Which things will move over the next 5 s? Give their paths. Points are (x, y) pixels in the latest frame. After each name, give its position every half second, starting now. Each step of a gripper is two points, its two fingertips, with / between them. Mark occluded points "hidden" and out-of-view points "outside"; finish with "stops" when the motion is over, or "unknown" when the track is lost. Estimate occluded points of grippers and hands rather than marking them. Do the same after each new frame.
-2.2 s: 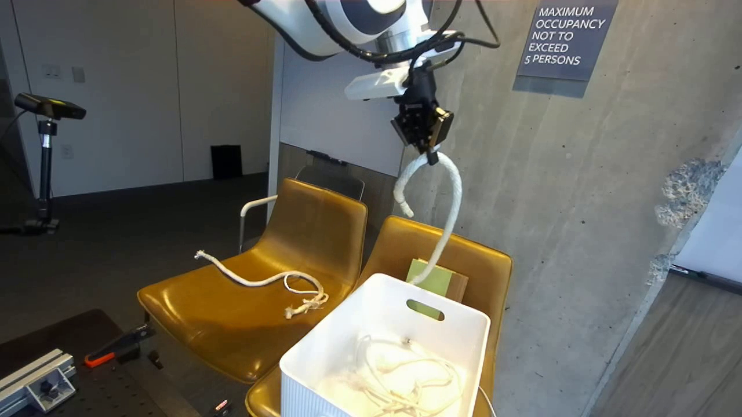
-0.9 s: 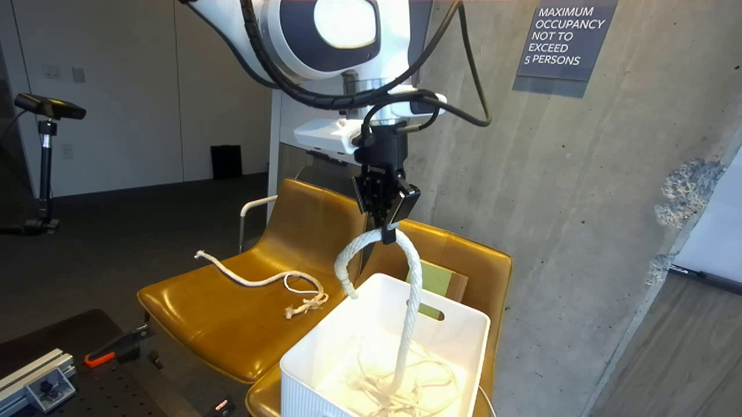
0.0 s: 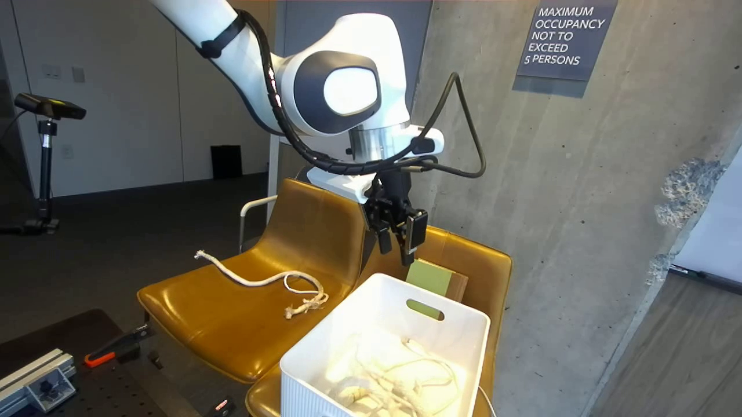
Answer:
long white rope: (268, 283) (268, 283) (268, 283) (268, 283) (268, 283) (268, 283) (268, 283) (268, 283) (267, 283) (279, 272) (309, 246)
gripper: (408, 263)/(388, 252) (372, 220)/(343, 209) (302, 201)/(276, 192) (255, 223)/(233, 213) (251, 246)/(233, 235) (252, 272)/(237, 261) (257, 278)/(244, 265) (262, 290)/(251, 278) (260, 287)/(256, 282) (264, 278)/(262, 276) (292, 225)/(290, 224)

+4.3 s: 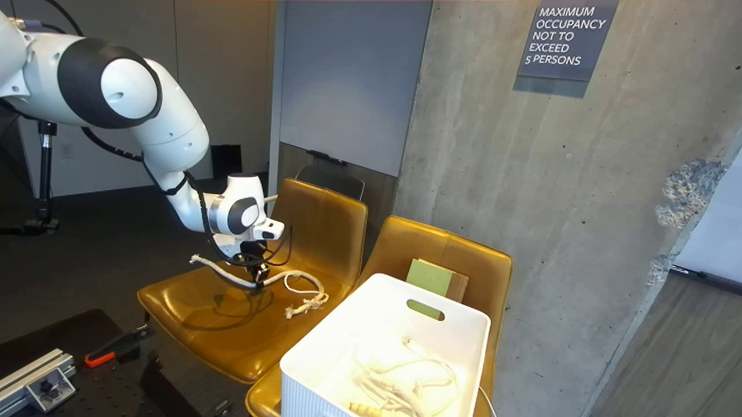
long white rope: (265, 284) (295, 258) (325, 232) (362, 209) (409, 204) (420, 220) (403, 265) (399, 340) (397, 385) stops
gripper: (261, 285)/(259, 284) (275, 253)/(273, 252) (317, 197)/(315, 196) (375, 165)/(372, 164) (427, 137)/(423, 136) (441, 144)/(436, 143) (430, 179)/(417, 174) (399, 174)/(373, 165) (314, 176)/(291, 167) (291, 200)/(268, 193) (310, 243)/(288, 238)

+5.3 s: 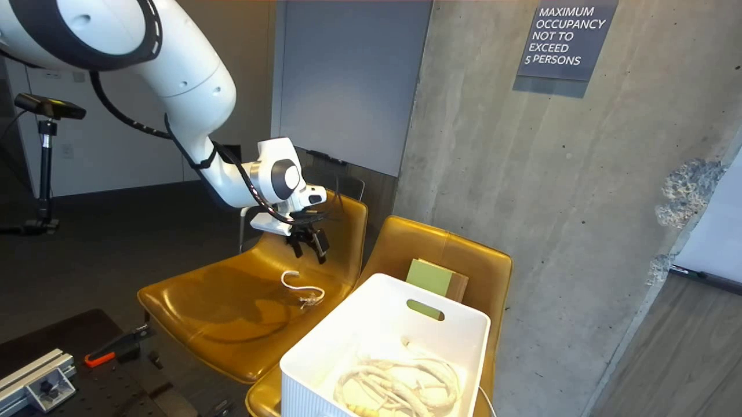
short thin frayed white rope: (303, 290) (303, 290) (303, 290) (303, 290) (310, 293) (312, 292) (328, 271) (387, 260) (445, 249) (446, 264) (448, 279)
gripper: (322, 260)/(301, 255) (333, 285)/(312, 279) (340, 302)/(319, 295) (336, 305)/(319, 299) (336, 306)/(331, 305) (337, 302)/(336, 302) (346, 260)/(344, 259) (380, 221)/(378, 221) (455, 219)/(453, 219) (468, 236)/(466, 236) (451, 245)/(449, 244)

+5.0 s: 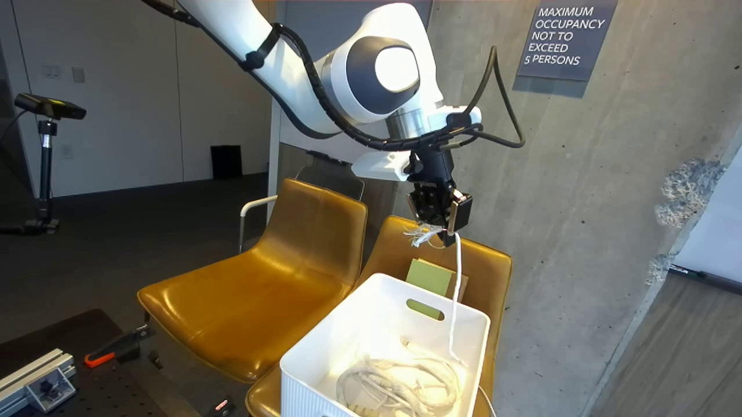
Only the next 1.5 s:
short thin frayed white rope: (448, 279) (411, 317) (397, 382) (397, 382)
gripper: (451, 245)/(449, 244) (434, 251)/(426, 248) (432, 256)/(407, 245) (385, 248)/(358, 234)

